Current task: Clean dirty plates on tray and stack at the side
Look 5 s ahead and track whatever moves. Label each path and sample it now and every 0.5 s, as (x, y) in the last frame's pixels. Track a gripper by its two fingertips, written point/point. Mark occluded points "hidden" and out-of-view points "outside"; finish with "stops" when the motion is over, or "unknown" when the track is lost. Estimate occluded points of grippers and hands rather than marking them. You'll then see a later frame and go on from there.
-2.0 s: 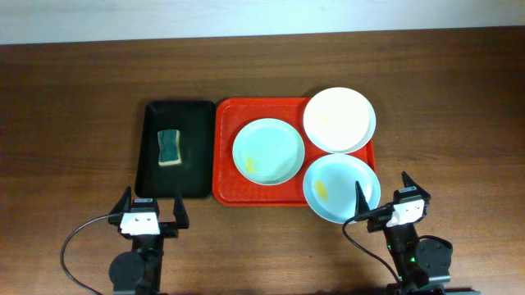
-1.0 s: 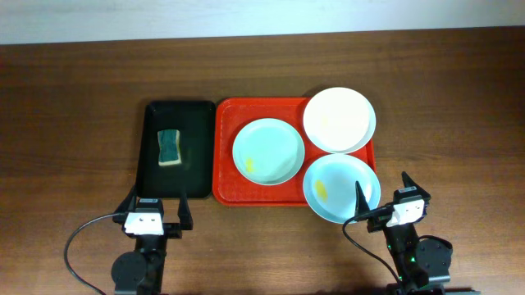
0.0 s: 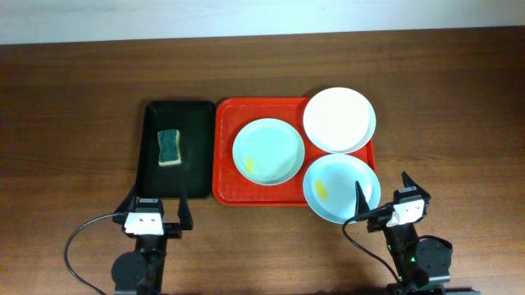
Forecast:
robot's left gripper: (136, 186)/(181, 186) (136, 186)/(181, 186) (136, 186)/(181, 186) (137, 186)/(181, 186) (128, 193)/(176, 193) (139, 170)/(187, 167) (157, 138)/(194, 133) (163, 112)/(188, 108) (155, 115)/(183, 112) (153, 130)/(184, 126) (162, 130)/(175, 128)

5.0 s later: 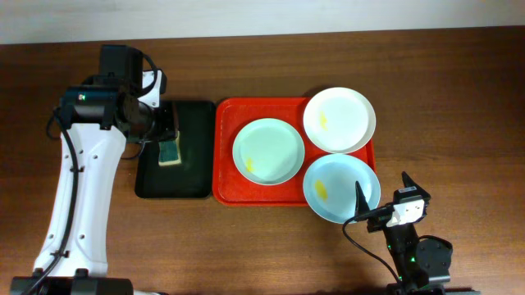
robot's left gripper: (162, 130)/(175, 128) (162, 130)/(176, 128) (162, 136)/(175, 134) (168, 139)/(168, 139) (168, 139)/(168, 139) (168, 138)/(170, 138) (170, 142)/(176, 141) stops
robot's right gripper: (358, 182)/(400, 174) (358, 182)/(400, 174) (348, 186)/(388, 171) (345, 194)/(382, 175) (339, 148)/(376, 148) (307, 155)/(324, 157) (307, 143)/(315, 143) (301, 144)/(309, 143) (302, 141)/(308, 141) (303, 144)/(307, 144) (301, 147)/(305, 146)

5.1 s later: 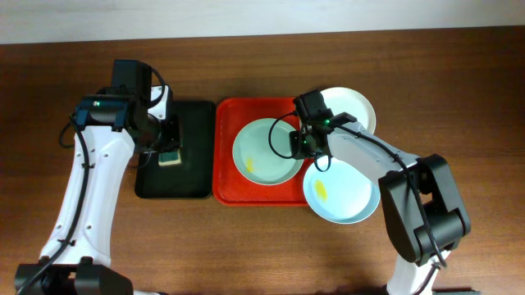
green and yellow sponge: (169, 147) (169, 147) (169, 147) (169, 147) (169, 147) (169, 147) (169, 147) (169, 147) (169, 148) (168, 141) (166, 132)
robot's left gripper: (168, 142)/(178, 141) (168, 142)/(178, 141) (169, 142)/(177, 141) (162, 141)/(175, 140) (160, 140)/(174, 139) (164, 144)/(178, 143) (160, 144)/(173, 142) (164, 147)/(173, 145) (170, 151)/(172, 150) (169, 141)/(169, 141) (165, 130)/(165, 130)

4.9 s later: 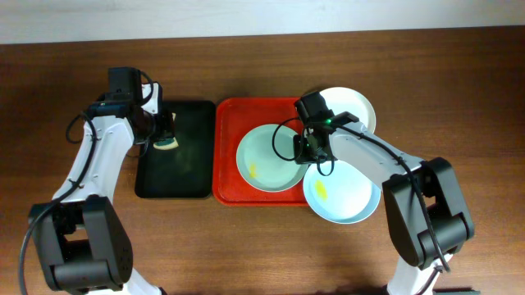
green and yellow sponge: (166, 132) (166, 132) (166, 132) (167, 132) (168, 133) (172, 132) (172, 132) (172, 131) (170, 124) (219, 131) (234, 143)
pale green plate: (272, 158) (264, 157) (265, 157) (266, 153) (268, 150) (269, 149) (270, 149) (267, 151) (262, 157) stops
robot's left gripper: (165, 130)/(165, 130) (165, 130)/(165, 130) (165, 130)/(165, 130) (166, 131)/(166, 131) (166, 131)/(166, 131) (172, 130)/(172, 130) (172, 130)/(172, 130) (172, 130)/(172, 130) (171, 130)/(171, 130) (227, 127)/(227, 127) (236, 142)/(236, 142)
robot's right gripper: (308, 156)/(308, 155) (300, 159)/(300, 159) (300, 158)/(303, 159) (301, 153)/(306, 154) (304, 155)/(304, 155) (301, 156)/(310, 157) (306, 153)/(306, 153) (304, 157)/(304, 157) (297, 161)/(297, 161) stops

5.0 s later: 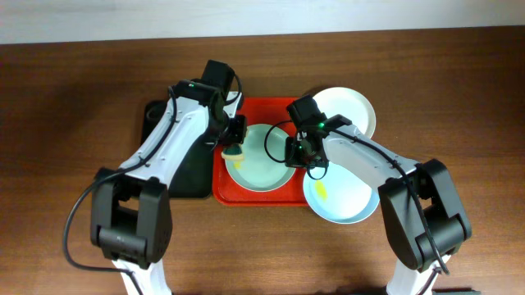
green and yellow sponge: (234, 143) (240, 145) (242, 147) (246, 150) (246, 151) (241, 154) (242, 159) (247, 159) (246, 149) (245, 148) (244, 154)
robot's left gripper: (236, 142)/(236, 142) (243, 144)/(243, 144) (244, 148)/(244, 148) (247, 153)/(247, 153) (252, 138)/(252, 138) (240, 155)/(240, 155) (240, 157)/(240, 157) (260, 160)/(260, 160) (248, 138)/(248, 138) (244, 143)/(244, 143) (243, 149)/(243, 149)

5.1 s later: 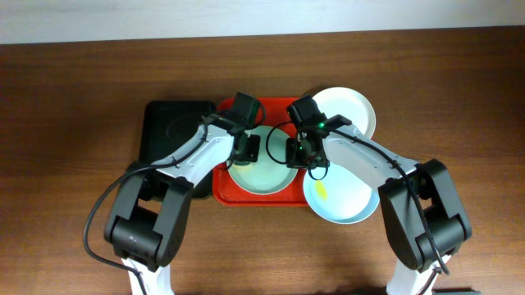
green and yellow sponge: (244, 155) (257, 155) (250, 163) (247, 170) (256, 173) (245, 167) (246, 168) (228, 155) (189, 139) (161, 149) (162, 158)
robot's left gripper: (244, 154)/(244, 154) (259, 151)/(259, 151) (248, 153)/(248, 153) (246, 171)/(246, 171) (256, 166)/(256, 166) (240, 167)/(240, 167) (270, 175)/(270, 175) (230, 158)/(230, 158) (173, 136)/(173, 136) (157, 145)/(157, 145) (153, 159)/(173, 156)
robot's right gripper: (298, 162)/(298, 162) (299, 161)/(299, 161) (299, 161)/(299, 161) (298, 162)/(298, 162) (298, 162)/(298, 162) (298, 162)/(298, 162) (298, 162)/(298, 162) (287, 160)/(308, 161) stops

